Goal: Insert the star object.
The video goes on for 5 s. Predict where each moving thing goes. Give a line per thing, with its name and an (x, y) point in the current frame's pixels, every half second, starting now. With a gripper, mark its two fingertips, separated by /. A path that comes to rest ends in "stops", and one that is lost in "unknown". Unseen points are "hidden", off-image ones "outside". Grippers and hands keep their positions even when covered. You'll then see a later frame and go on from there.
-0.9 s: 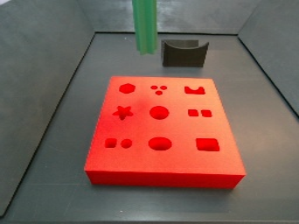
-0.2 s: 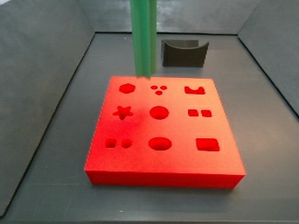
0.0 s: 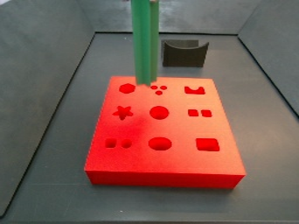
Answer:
green star peg: (146, 30) (145, 35) (143, 38) (134, 48) (124, 62) (119, 74) (119, 78) (116, 87) (115, 95) (115, 98) (114, 99)
red block with shaped holes: (164, 131) (164, 131) (164, 131) (164, 131) (164, 131) (163, 131) (163, 131) (159, 132) stops
gripper: outside (154, 6)/(125, 4) (150, 12)/(123, 7) (141, 25)/(116, 19) (128, 47)/(107, 40) (119, 61)/(100, 54) (121, 67)/(104, 58) (116, 77)/(100, 67) (116, 89)/(101, 80) (116, 92)/(101, 82) (114, 92)/(100, 82)

